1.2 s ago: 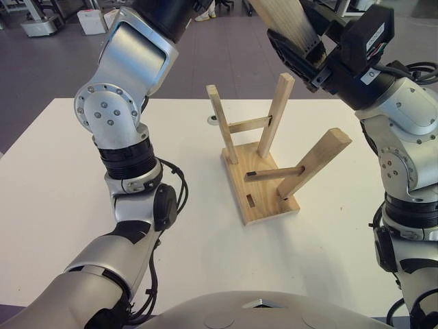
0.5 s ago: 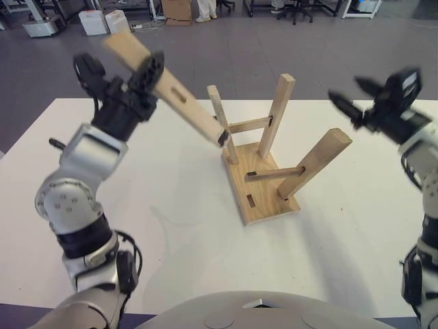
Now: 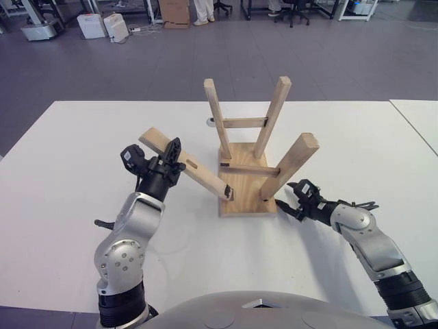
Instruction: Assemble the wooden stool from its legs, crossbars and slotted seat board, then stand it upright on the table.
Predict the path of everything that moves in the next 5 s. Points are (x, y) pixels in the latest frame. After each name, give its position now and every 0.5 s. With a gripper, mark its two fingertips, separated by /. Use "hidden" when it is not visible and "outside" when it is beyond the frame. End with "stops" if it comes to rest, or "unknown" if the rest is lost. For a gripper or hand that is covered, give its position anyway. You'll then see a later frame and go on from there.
wooden stool leg: (187, 164) (188, 159) (197, 159) (206, 160) (219, 168) (223, 170) (226, 171) (223, 169) (189, 181) (189, 171) (200, 154)
wooden stool assembly: (253, 156) (245, 154) (246, 154) (247, 154) (255, 156) (257, 158) (259, 159) (257, 158) (240, 185) (239, 187) (242, 181)
left gripper: (178, 138)/(166, 147) (185, 134)/(174, 143) (204, 142)/(191, 150) (223, 150)/(207, 156) (233, 65)/(207, 56) (244, 97)/(227, 87) (252, 122)/(239, 111) (191, 89)/(179, 83) (165, 202)/(156, 190) (171, 227)/(160, 214) (181, 219)/(168, 208)
right gripper: (275, 199)/(287, 184) (261, 204)/(272, 186) (270, 194)/(283, 177) (279, 183)/(294, 168) (317, 93)/(340, 79) (290, 94)/(309, 83) (295, 115)/(313, 102) (309, 116)/(327, 106) (277, 203)/(288, 186) (275, 223)/(286, 207) (283, 220)/(297, 208)

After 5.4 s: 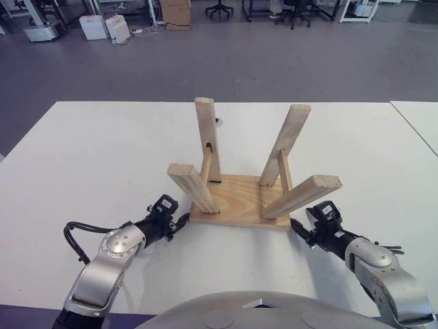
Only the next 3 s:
wooden stool leg: (209, 141) (209, 145) (208, 149) (208, 150) (207, 161) (205, 179) (203, 197)
wooden stool assembly: (245, 177) (244, 160) stops
left gripper: (190, 213)/(174, 204) (189, 183)/(173, 173) (181, 204)/(173, 186) (197, 202)/(191, 188) (201, 187)/(196, 179) (196, 165)/(192, 164) (190, 142)/(187, 148)
right gripper: (290, 218)/(306, 208) (302, 180)/(320, 172) (300, 210)/(308, 191) (285, 202)/(292, 188) (282, 185)/(288, 178) (287, 163)/(291, 162) (292, 140)/(295, 146)

